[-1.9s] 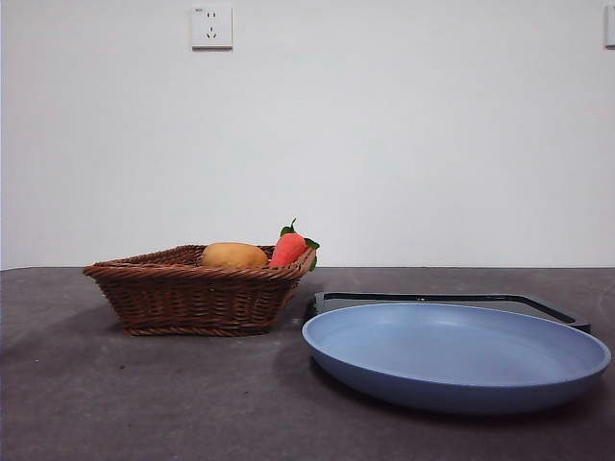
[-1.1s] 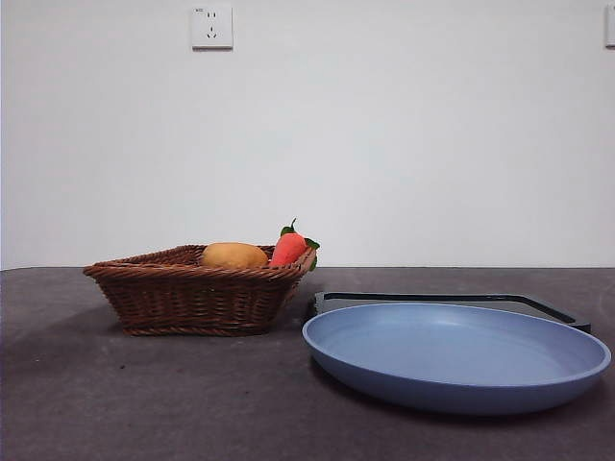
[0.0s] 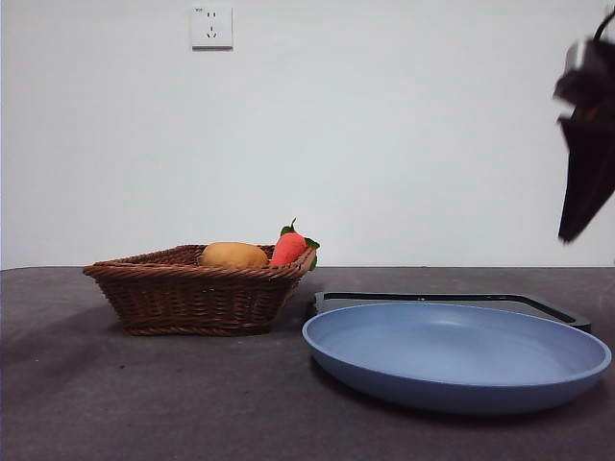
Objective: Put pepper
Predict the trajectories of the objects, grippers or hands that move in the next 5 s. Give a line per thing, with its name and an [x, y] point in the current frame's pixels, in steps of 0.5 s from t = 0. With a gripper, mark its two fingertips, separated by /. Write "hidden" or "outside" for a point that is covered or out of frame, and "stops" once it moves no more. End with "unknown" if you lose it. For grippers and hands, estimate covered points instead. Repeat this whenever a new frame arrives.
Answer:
blue plate: [455, 356] [455, 356] [450, 343] [482, 182] [494, 133] [494, 133] [494, 133] [472, 162] [400, 230] [378, 230] [377, 224]
green pepper: hidden hidden hidden hidden hidden hidden hidden [247, 198] [326, 156] [329, 205] [335, 206]
left gripper: outside outside outside [95, 154]/[149, 127] [170, 266]/[222, 258] [166, 301]/[220, 297] [193, 293]/[215, 290] [222, 199]/[254, 201] [292, 157]/[335, 164] [292, 209]/[333, 219] [280, 142]/[323, 129]
right gripper: [564, 241]/[613, 261] [537, 338]/[591, 349] [545, 325]/[557, 330] [578, 165]/[588, 172] [596, 117]/[606, 126] [596, 117]/[606, 126] [596, 118]/[606, 126] [573, 150]/[583, 157] [497, 229]/[506, 234] [478, 229]/[488, 233] [477, 227]/[486, 232]

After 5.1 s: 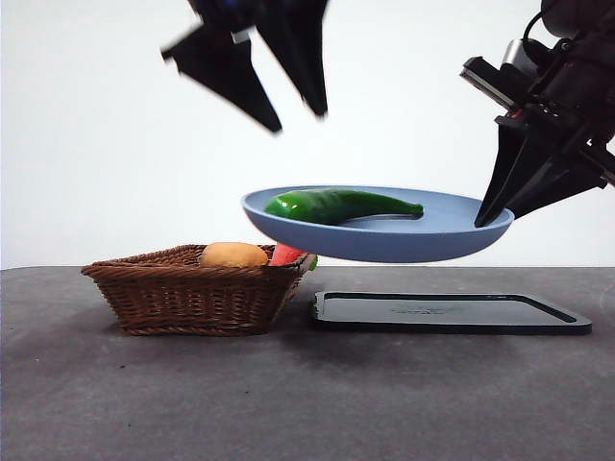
blue plate: [378, 223] [440, 240] [441, 291] stops
green pepper: [336, 206] [425, 232] [427, 283] [430, 287] stops
right gripper: [478, 227]/[486, 231] [520, 242]/[528, 247] [517, 291]/[529, 297] [524, 243]/[544, 252] [534, 161]/[561, 173] outside outside outside outside outside outside

